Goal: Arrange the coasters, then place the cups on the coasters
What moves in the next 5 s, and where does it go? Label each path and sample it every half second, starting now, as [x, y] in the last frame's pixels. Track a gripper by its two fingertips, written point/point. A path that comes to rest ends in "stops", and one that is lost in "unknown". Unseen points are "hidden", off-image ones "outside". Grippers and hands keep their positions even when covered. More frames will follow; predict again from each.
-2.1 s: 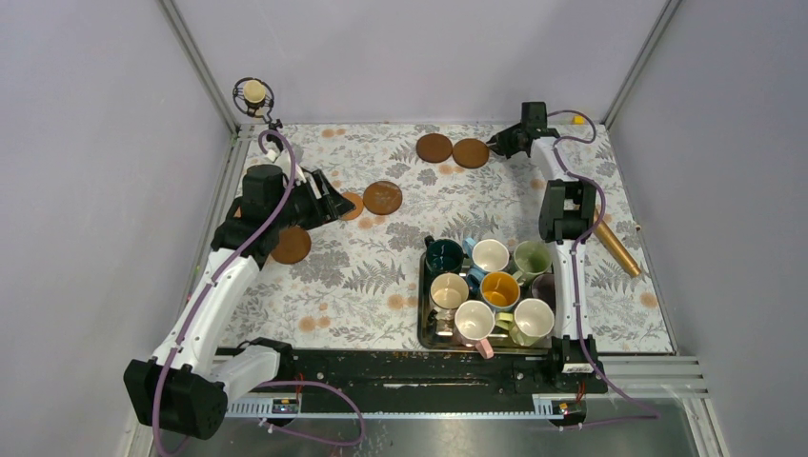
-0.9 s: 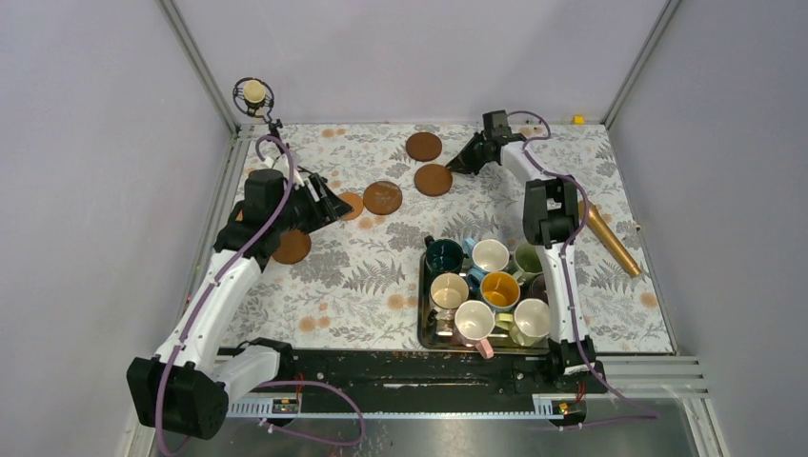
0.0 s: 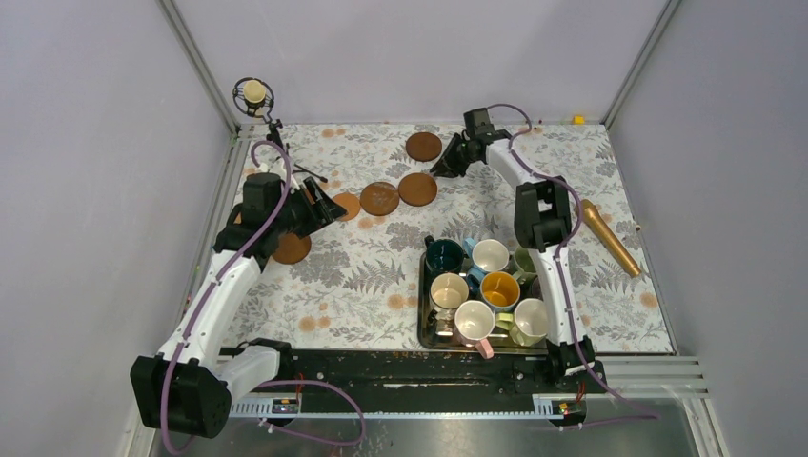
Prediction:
dark brown wooden coaster: [418, 189] [418, 189] [418, 189] [418, 189] [417, 190] [414, 193] [408, 202] [402, 212] [401, 212] [401, 212] [392, 226]
light tan wooden coaster: [345, 206] [345, 206] [345, 206] [345, 206] [344, 206] [340, 207] [334, 208] stops
robot's left gripper: [328, 220]/[345, 211] [327, 221]/[344, 212] [327, 220]/[343, 211] [327, 222]/[343, 213] [327, 222]/[343, 213] [327, 221]/[343, 212] [326, 222]/[342, 213] [326, 224]/[342, 214] [322, 236]/[337, 226] stops
robot's right gripper: [431, 171]/[434, 174] [424, 177]/[428, 180] [424, 182]/[428, 184] [426, 167]/[431, 170] [427, 170]/[432, 174] [425, 178]/[431, 181] [421, 194]/[427, 196] [418, 198]/[425, 200] [414, 177]/[422, 179] [414, 196]/[422, 197] [403, 213]/[411, 213]

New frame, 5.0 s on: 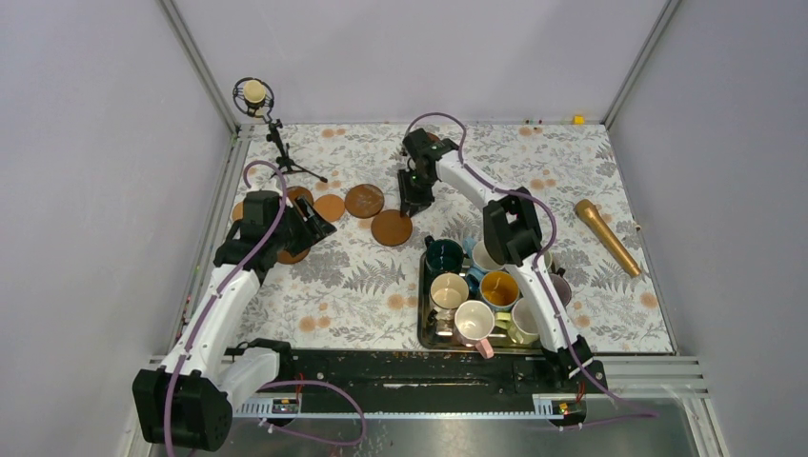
dark brown wooden coaster: [391, 227] [367, 243] [347, 250] [342, 249] [342, 248] [340, 245] stops
robot's left gripper: [317, 238]/[333, 228] [318, 240]/[334, 229] [319, 247]/[335, 236] [332, 263]/[342, 255] [353, 261]/[361, 254] [353, 263]/[361, 256] [339, 262]/[348, 255] [341, 239]/[350, 231] [344, 204]/[353, 195] [372, 131]/[377, 122] [398, 139]/[401, 131]
robot's right gripper: [402, 215]/[410, 215] [389, 238]/[397, 238] [355, 238]/[363, 240] [352, 223]/[360, 225] [384, 183]/[392, 185] [388, 190]/[397, 191] [401, 185]/[410, 187] [413, 144]/[425, 149] [431, 140]/[439, 148] [436, 138]/[444, 147] [440, 138]/[445, 147]

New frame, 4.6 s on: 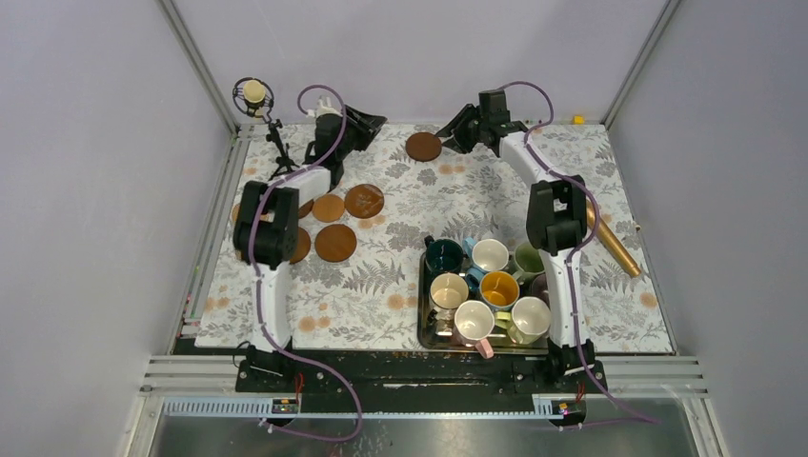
dark brown wooden coaster: [423, 146] [423, 146] [425, 146] [433, 148] [443, 150] [444, 150] [444, 150] [443, 153] [431, 161] [431, 172] [431, 173]
robot's left gripper: [379, 127]/[384, 118] [400, 138]/[403, 130] [404, 143]/[406, 136] [412, 147]/[414, 140] [422, 151]/[424, 144] [419, 145]/[421, 138] [423, 148]/[424, 142] [423, 153]/[424, 147] [412, 161]/[414, 155] [409, 178]/[412, 173] [401, 173]/[404, 169]
robot's right gripper: [437, 134]/[444, 143] [441, 144]/[447, 153] [451, 147]/[456, 156] [457, 140]/[462, 149] [470, 138]/[474, 147] [468, 143]/[472, 151] [462, 145]/[465, 151] [460, 149]/[463, 155] [448, 158]/[451, 162] [447, 174]/[452, 179] [451, 175]/[458, 180]

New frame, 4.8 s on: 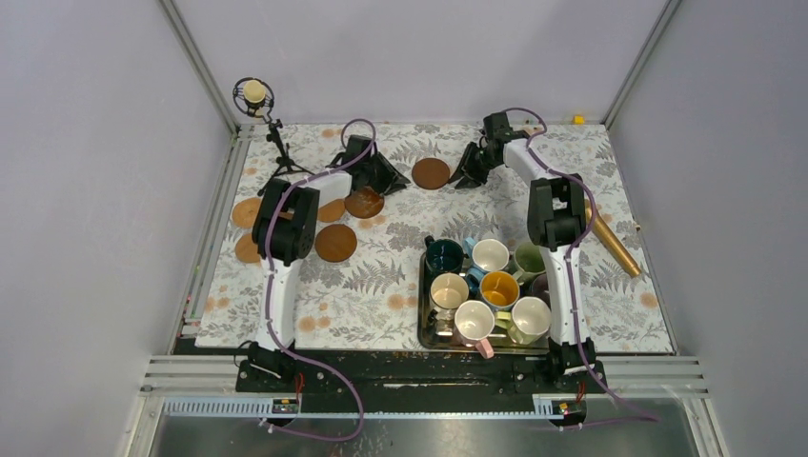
dark brown wooden coaster: [431, 173] [431, 173] [431, 173] [432, 178] [432, 183] [429, 186] [429, 186] [423, 189] [417, 192] [411, 195] [407, 199]
robot's left gripper: [405, 185]/[408, 181] [401, 154]/[404, 149] [408, 163]/[410, 159] [415, 172]/[417, 169] [409, 184]/[413, 180] [397, 173]/[402, 170] [368, 156]/[373, 153] [340, 180]/[348, 178] [349, 197]/[358, 195] [350, 209]/[360, 208] [349, 207]/[358, 207]
robot's right gripper: [449, 182]/[456, 186] [456, 151]/[463, 158] [451, 159]/[457, 166] [449, 167]/[455, 173] [445, 176]/[451, 181] [447, 180]/[454, 185] [443, 170]/[450, 176] [426, 183]/[433, 188] [426, 184]/[434, 189] [420, 173]/[427, 180] [415, 181]/[422, 186]

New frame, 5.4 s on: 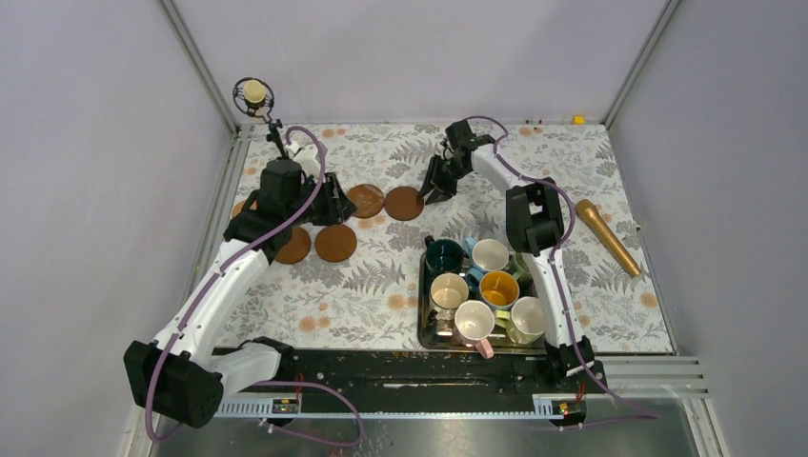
dark brown wooden coaster: [404, 202] [404, 202] [404, 202] [402, 216] [396, 225] [387, 229] [379, 232] [375, 235] [367, 239] stops
robot's left gripper: [346, 207]/[355, 207] [346, 209]/[355, 208] [345, 209]/[355, 208] [345, 209]/[355, 208] [344, 208]/[354, 208] [344, 208]/[353, 208] [343, 208]/[353, 208] [343, 208]/[353, 207] [340, 207]/[350, 206] [335, 204]/[348, 204] [328, 201]/[360, 200]
robot's right gripper: [418, 199]/[426, 203] [412, 169]/[420, 175] [408, 178]/[415, 184] [405, 195]/[413, 200] [410, 208]/[417, 213] [398, 216]/[406, 221] [392, 219]/[400, 224] [388, 227]/[396, 230] [382, 233]/[390, 237] [388, 198]/[397, 201] [435, 186]/[469, 184]

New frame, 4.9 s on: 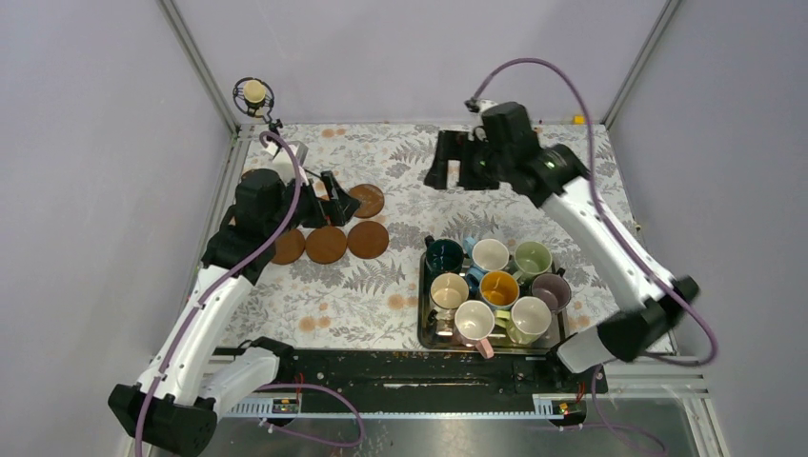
dark green mug: [443, 255] [443, 255] [443, 255] [443, 255] [443, 255] [443, 255] [443, 255] [443, 255] [443, 256] [438, 252] [432, 228]
robot's left gripper: [328, 202]/[360, 201] [340, 205]/[367, 206] [395, 226]/[417, 232] [420, 238]/[434, 242] [420, 242]/[436, 246] [423, 235]/[438, 239] [426, 249]/[438, 253] [425, 249]/[436, 253] [428, 255]/[429, 255] [424, 249]/[425, 249] [407, 218]/[409, 219]
robot's right gripper: [426, 181]/[461, 181] [479, 230]/[511, 232] [496, 245]/[526, 246] [507, 252]/[538, 251] [505, 253]/[537, 252] [504, 254]/[536, 252] stops

